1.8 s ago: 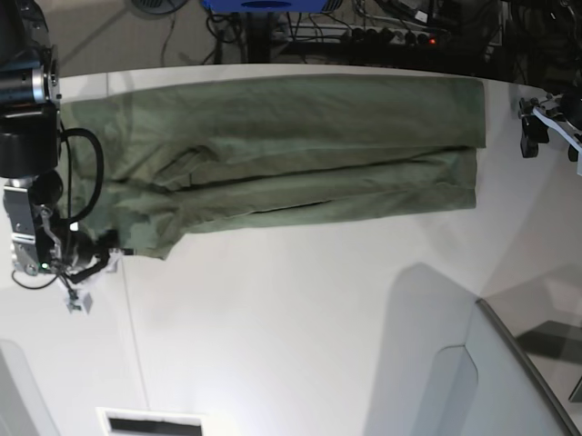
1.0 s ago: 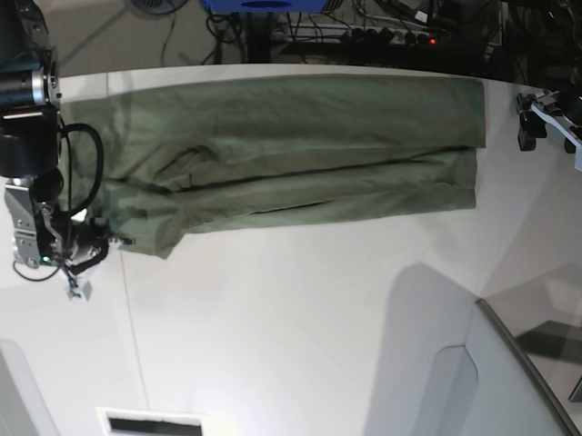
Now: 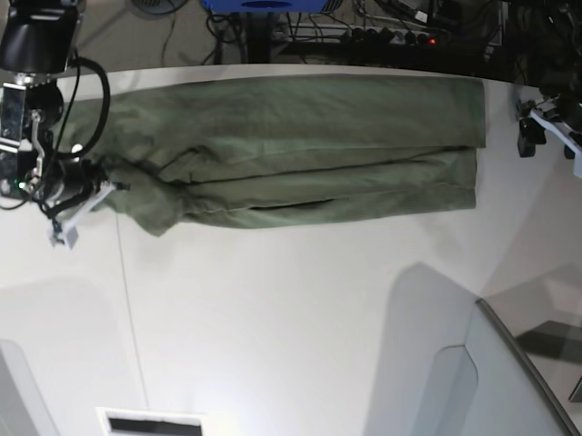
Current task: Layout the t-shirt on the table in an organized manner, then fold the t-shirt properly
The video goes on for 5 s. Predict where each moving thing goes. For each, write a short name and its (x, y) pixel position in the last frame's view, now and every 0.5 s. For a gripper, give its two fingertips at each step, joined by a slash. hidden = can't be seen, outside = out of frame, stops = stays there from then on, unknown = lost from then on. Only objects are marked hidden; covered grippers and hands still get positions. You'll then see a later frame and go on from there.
robot's left gripper: (563, 155)/(524, 153) (539, 161)/(498, 153) (541, 159)/(500, 151) (541, 160)/(500, 152) (541, 160)/(500, 152) (541, 160)/(499, 152) (542, 160)/(501, 152) (542, 161)/(501, 153) (542, 161)/(501, 153) (539, 156)/(498, 148) (538, 156)/(497, 149)
robot's right gripper: (107, 193)/(107, 193) (103, 200)/(102, 200) (97, 253)/(96, 253) (120, 254)/(82, 251) (102, 252)/(69, 247) (97, 251)/(92, 250) (96, 241)/(96, 241) (106, 186)/(106, 186) (88, 166)/(87, 166) (97, 145)/(97, 145) (104, 141)/(82, 136)

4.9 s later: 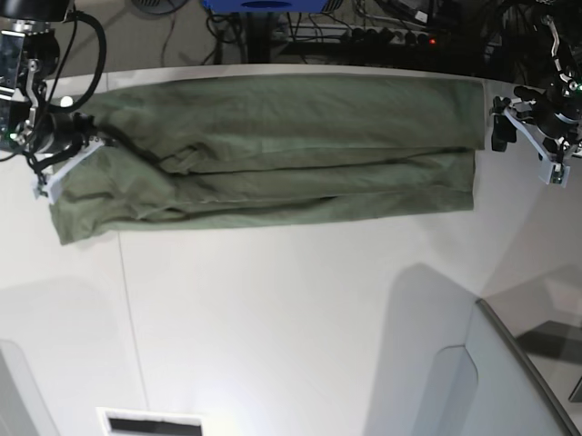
green t-shirt: (262, 152) (262, 152) (262, 152) (262, 152) (271, 154) (297, 161) (282, 162) (275, 162) (271, 163) (268, 163) (265, 163)
robot's left gripper: (539, 156)/(498, 149) (522, 161)/(486, 160) (485, 159)/(452, 163) (461, 165)/(439, 169) (450, 168)/(447, 168) (516, 197)/(513, 197) (390, 191)/(386, 190) (360, 197)/(356, 196) (327, 202)/(323, 201) (318, 199)/(315, 198) (319, 206)/(277, 190)
robot's right gripper: (96, 146)/(90, 144) (98, 180)/(66, 174) stops

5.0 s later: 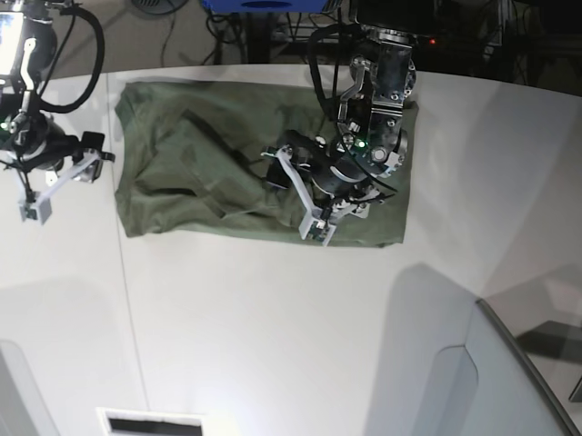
robot's left gripper: (319, 206)/(277, 190) (258, 229)/(215, 205) (428, 194)/(428, 194) (528, 127)/(528, 127) (540, 124)/(540, 124) (535, 115)/(535, 115) (534, 113)/(534, 113) (535, 121)/(535, 121) (535, 116)/(535, 116) stops
robot's right gripper: (102, 178)/(70, 172) (102, 178)/(70, 172) (177, 191)/(176, 191) (348, 173)/(348, 173) (346, 192)/(346, 192) (313, 210)/(313, 210) (273, 238)/(272, 239) (364, 157)/(364, 158) (376, 126)/(348, 139) (372, 121)/(347, 137) (359, 135)/(337, 149)

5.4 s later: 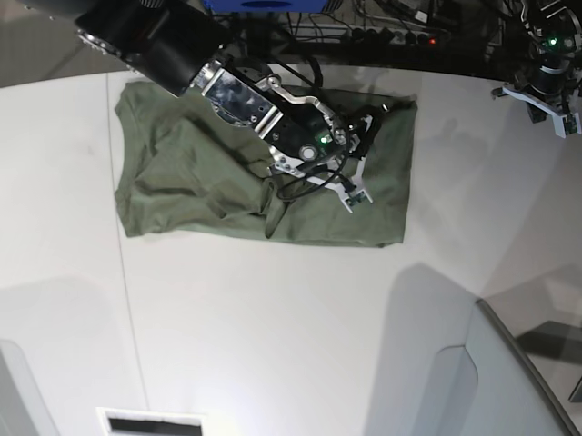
robot's right gripper: (345, 143)/(343, 144) (299, 128)/(297, 129) (278, 128)/(276, 129) (269, 113)/(267, 112) (252, 144)/(238, 141) (137, 222)/(99, 192) (149, 179)/(111, 161) (172, 176)/(132, 161) (155, 175)/(117, 158) (200, 167)/(164, 157) (181, 159)/(178, 158)

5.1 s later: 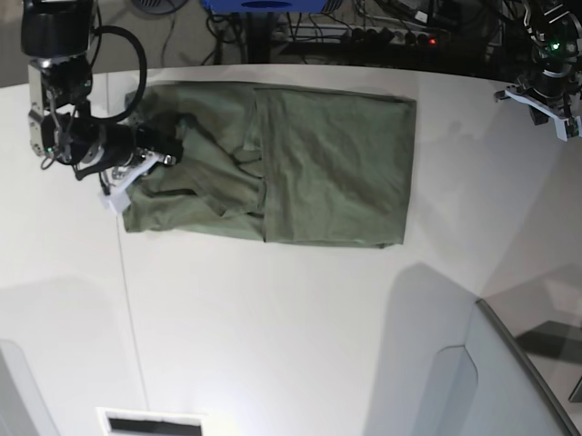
green t-shirt: (269, 163) (235, 170) (286, 164) (285, 168) (284, 171) (294, 169) (305, 167) (310, 165) (312, 165) (313, 165) (317, 165)
robot's left gripper: (540, 120)/(540, 120) (539, 121)/(539, 121) (496, 130)/(496, 130) (422, 187)/(422, 187) (393, 148)/(393, 148) (357, 135)/(357, 135) (357, 135)/(357, 135) (358, 135)/(358, 135) (361, 130)/(361, 130) (453, 139)/(453, 139) (468, 119)/(468, 119)
robot's right gripper: (179, 160)/(176, 159) (150, 181)/(147, 179) (241, 160)/(238, 159) (240, 163)/(237, 162) (232, 187)/(229, 186) (272, 183)/(268, 182) (305, 181)/(302, 180) (312, 189)/(308, 188) (329, 179)/(325, 178) (329, 180)/(325, 179) (343, 172)/(339, 171)

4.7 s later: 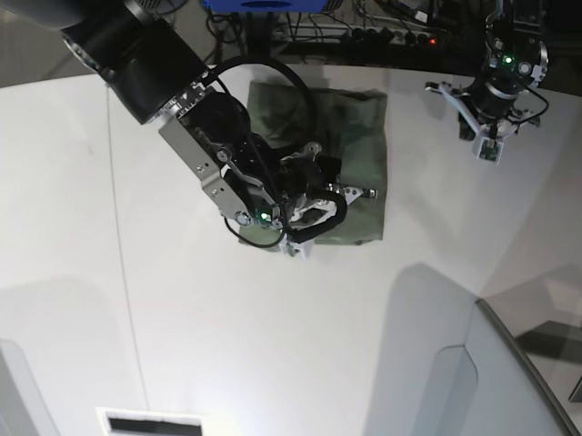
green t-shirt: (314, 165) (319, 164) (323, 163) (324, 162) (327, 161) stops
robot's left gripper: (468, 132)/(468, 132) (443, 126)/(442, 126) (395, 137)/(395, 137) (390, 138)/(390, 138) (448, 136)/(448, 136) (509, 104)/(509, 104) (509, 105)/(509, 105) (509, 112)/(509, 112) (510, 108)/(510, 108) (528, 109)/(528, 109) (530, 108)/(530, 108)
robot's right gripper: (336, 179)/(333, 178) (344, 172)/(340, 171) (349, 172)/(345, 171) (363, 178)/(359, 177) (360, 176)/(357, 176) (365, 174)/(357, 172) (383, 172)/(355, 170) (414, 160)/(387, 164) (422, 211)/(410, 212) (293, 191)/(293, 191) (304, 192)/(304, 192)

